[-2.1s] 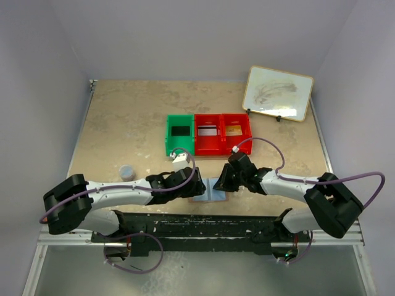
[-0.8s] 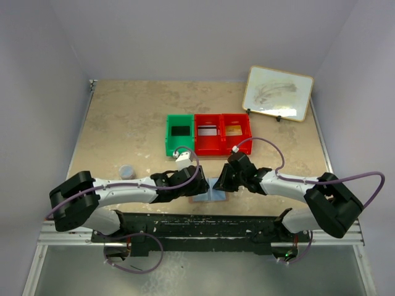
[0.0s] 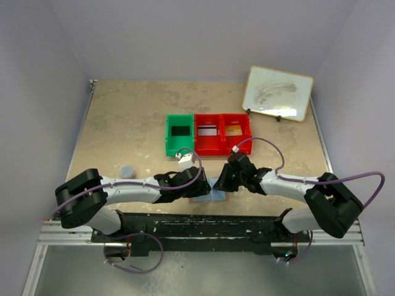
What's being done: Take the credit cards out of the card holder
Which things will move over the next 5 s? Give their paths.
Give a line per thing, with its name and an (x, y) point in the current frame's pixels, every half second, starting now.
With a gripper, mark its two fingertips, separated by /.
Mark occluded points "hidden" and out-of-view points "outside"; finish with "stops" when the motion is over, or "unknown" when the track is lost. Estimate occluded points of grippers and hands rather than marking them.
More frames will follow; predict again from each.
left gripper: (208, 193)/(211, 188) (212, 192)/(216, 187) (211, 194)/(216, 189) (211, 196)/(217, 190) (210, 197)/(217, 192) (207, 195)/(214, 189) (211, 194)/(218, 188) (216, 193)/(224, 187) (220, 191)/(227, 185) (201, 188)/(207, 181) (179, 187)/(183, 179)
right gripper: (214, 188)/(222, 191) (216, 186)/(223, 189) (215, 185)/(222, 189) (214, 185)/(221, 189) (213, 185)/(220, 189) (212, 186)/(219, 190) (216, 187)/(222, 192) (223, 189)/(228, 194) (231, 184)/(237, 189) (221, 183)/(230, 188) (206, 185)/(216, 189)

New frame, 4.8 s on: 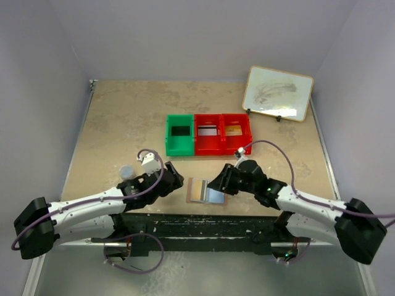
brown card holder with blue sleeves: (207, 192) (207, 192) (207, 192) (208, 193) (210, 194) (212, 194) (212, 195) (214, 192) stops
gold card with black stripe: (198, 191) (198, 191) (198, 191) (200, 191) (202, 192) (203, 192) (204, 192) (207, 190) (209, 191) stops
left gripper: (179, 187)/(183, 179) (178, 187)/(183, 179) (181, 187)/(185, 181) (188, 189)/(192, 183) (194, 190)/(199, 185) (194, 194)/(197, 189) (194, 195)/(197, 190) (193, 195)/(195, 189) (199, 191)/(203, 185) (205, 193)/(209, 187) (207, 193)/(210, 187)
right gripper: (207, 186)/(218, 190) (202, 184)/(212, 188) (204, 189)/(214, 191) (205, 190)/(213, 192) (207, 191)/(213, 194) (208, 192)/(213, 194) (208, 191)/(214, 194) (212, 188)/(215, 191) (214, 190)/(217, 192) stops

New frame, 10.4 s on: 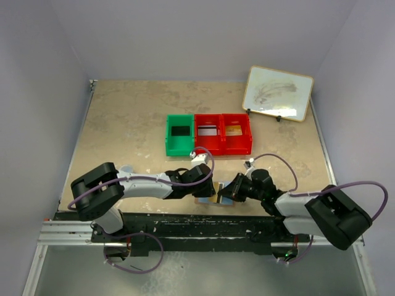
gold card with black stripe: (216, 192) (219, 190) (228, 174) (237, 157) hidden hidden hidden hidden hidden hidden hidden
left gripper: (212, 197)/(215, 192) (210, 197)/(214, 192) (205, 191)/(209, 184) (200, 185)/(204, 176) (184, 185)/(187, 176) (176, 184)/(178, 174) (174, 184)/(176, 172) (172, 185)/(174, 173) stops
right gripper: (218, 192)/(220, 194) (222, 189)/(223, 191) (230, 174)/(231, 176) (238, 158)/(239, 161) (240, 136)/(241, 139) (237, 126)/(239, 128) (231, 126)/(233, 128) (229, 127)/(231, 129) stops

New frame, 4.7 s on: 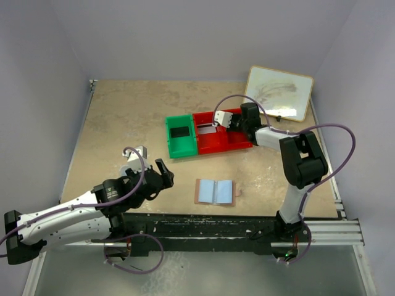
left gripper: (171, 186)/(173, 175) (171, 186)/(173, 175) (172, 186)/(174, 175) (174, 186)/(176, 175) (173, 184)/(175, 173) (170, 182)/(172, 170) (172, 181)/(171, 170) (171, 179)/(170, 169) (172, 179)/(170, 169) (175, 180)/(174, 171) (179, 181)/(178, 173)
right gripper: (228, 128)/(230, 130) (226, 128)/(228, 131) (225, 124)/(229, 128) (225, 120)/(230, 126) (223, 133)/(229, 139) (220, 155)/(226, 161) (212, 169)/(224, 173) (207, 177)/(217, 182) (202, 185)/(213, 189) stops

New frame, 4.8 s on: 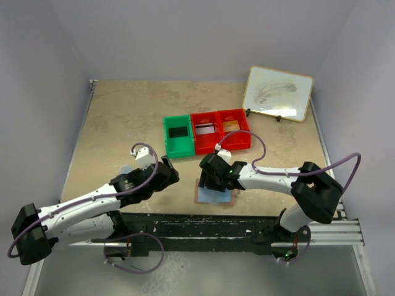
left gripper: (178, 181)/(177, 172) (180, 182)/(180, 174) (185, 183)/(188, 176) (190, 185)/(196, 179) (196, 189)/(205, 183) (204, 196)/(214, 192) (211, 199)/(221, 195) (218, 196)/(230, 192) (223, 195)/(235, 191) (220, 193)/(231, 188) (196, 186)/(200, 177)
right gripper: (199, 186)/(210, 189) (200, 187)/(209, 189) (203, 187)/(212, 190) (207, 187)/(215, 190) (209, 187)/(218, 191) (211, 187)/(219, 192) (213, 184)/(222, 189) (222, 176)/(232, 184) (228, 174)/(238, 181) (225, 175)/(235, 182) (215, 180)/(226, 184)

